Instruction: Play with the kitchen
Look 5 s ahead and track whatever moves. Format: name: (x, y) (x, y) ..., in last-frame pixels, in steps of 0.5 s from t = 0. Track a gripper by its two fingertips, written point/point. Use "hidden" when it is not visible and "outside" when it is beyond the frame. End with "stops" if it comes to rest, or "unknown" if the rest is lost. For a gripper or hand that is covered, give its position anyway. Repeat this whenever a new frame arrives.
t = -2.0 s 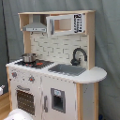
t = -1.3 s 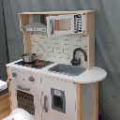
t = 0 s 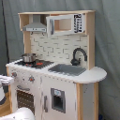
white robot gripper: (16, 77)/(4, 75) (19, 76)/(7, 73) (20, 75)/(9, 72) (17, 75)/(12, 74) (16, 75)/(12, 74) (16, 76)/(12, 73) (16, 76)/(12, 73) (16, 76)/(12, 72) (15, 77)/(12, 72) stops

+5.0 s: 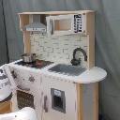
white robot gripper: (15, 77)/(13, 72) (15, 77)/(13, 72) (15, 78)/(13, 71) (11, 82)/(8, 70) (9, 83)/(5, 70) (7, 84)/(3, 71) (7, 84)/(2, 71) (7, 80)/(1, 67) (5, 77)/(0, 63) (2, 76)/(0, 61) outside

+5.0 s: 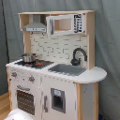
white robot gripper: outside outside outside outside outside outside (3, 37)/(0, 17) (11, 37)/(8, 18) (19, 39)/(18, 20) (25, 39)/(23, 20) (31, 37)/(29, 19)

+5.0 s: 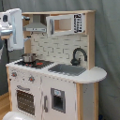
white robot gripper: (31, 37)/(29, 19) (36, 36)/(34, 19) (39, 33)/(38, 22) (42, 30)/(41, 24) (50, 29)/(49, 26) (59, 30)/(59, 27) (64, 30)/(64, 28) (64, 28)/(64, 26) (64, 28)/(63, 25) (63, 28)/(63, 26) (60, 27)/(60, 25)

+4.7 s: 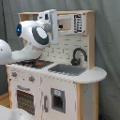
white toy microwave door: (65, 25) (65, 25) (64, 24) (64, 24) (64, 24) (65, 23) (66, 23) (67, 23) stops
white robot gripper: (63, 28)/(62, 25) (58, 27)/(58, 25) (56, 26)/(56, 24) (55, 26)/(55, 24) (55, 25)/(55, 23) (56, 25)/(56, 23) (57, 24)/(57, 22) (56, 23)/(56, 21) (55, 23)/(54, 21) (54, 24)/(53, 20) (50, 26)/(49, 16)

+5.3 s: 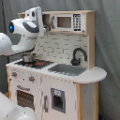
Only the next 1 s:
white robot gripper: (47, 28)/(46, 14) (45, 29)/(43, 15) (42, 31)/(41, 16)

